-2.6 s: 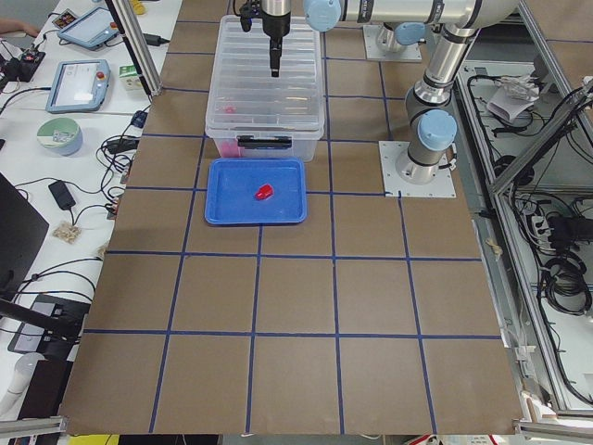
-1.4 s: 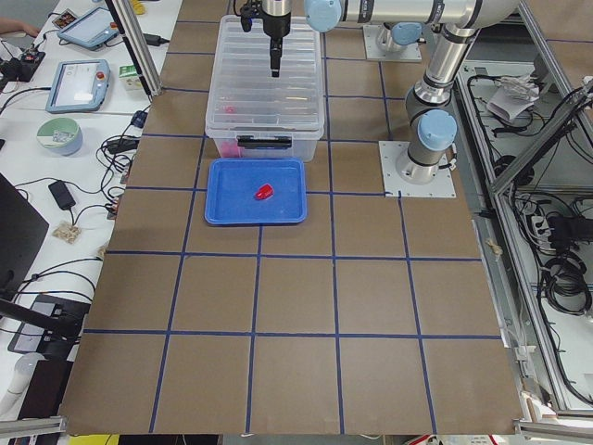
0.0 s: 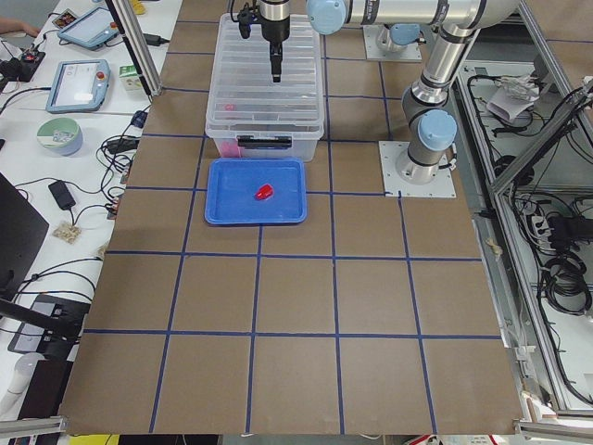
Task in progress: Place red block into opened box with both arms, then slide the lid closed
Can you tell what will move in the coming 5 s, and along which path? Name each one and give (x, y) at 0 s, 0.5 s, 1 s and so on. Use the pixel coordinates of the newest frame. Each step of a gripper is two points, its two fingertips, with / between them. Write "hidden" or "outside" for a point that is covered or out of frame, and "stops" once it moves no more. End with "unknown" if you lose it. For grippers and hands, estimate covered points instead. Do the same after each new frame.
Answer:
red block: (264, 192) (264, 192) (264, 192) (264, 192) (264, 192) (265, 192) (257, 167) (249, 137) (260, 127) (274, 120) (278, 129)
clear ribbed plastic lid: (267, 67) (268, 50) (268, 33) (269, 29) stops
black two-finger gripper: (276, 83)/(276, 78) (266, 118)/(266, 112) (256, 153)/(256, 147) (257, 174)/(256, 166) (263, 189)/(260, 180) (268, 199)/(264, 191) (258, 171)/(257, 165) (248, 141)/(248, 135) (259, 131)/(259, 125) (273, 124)/(273, 119) (277, 132)/(277, 126)

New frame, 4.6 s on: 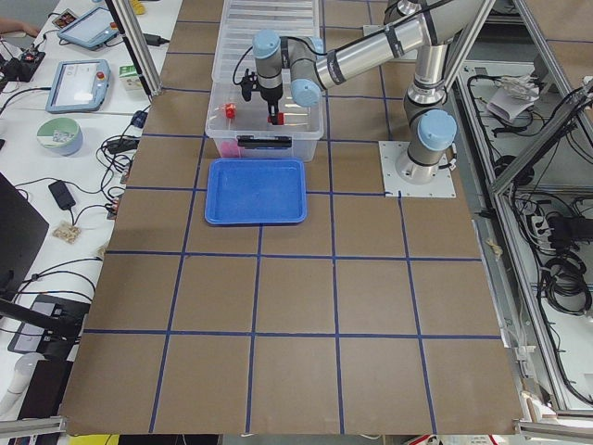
red block: (276, 119) (278, 131) stops
clear ribbed plastic lid: (269, 29) (269, 29) (269, 29) (269, 29) (269, 29) (269, 29) (269, 30) (269, 36) (268, 50) (268, 59) (267, 64)
black two-finger gripper: (275, 123)/(275, 118) (277, 134)/(277, 127) (271, 118)/(271, 112) (265, 99)/(265, 93) (275, 83)/(275, 78) (280, 74)/(280, 70) (277, 73)/(277, 69) stops

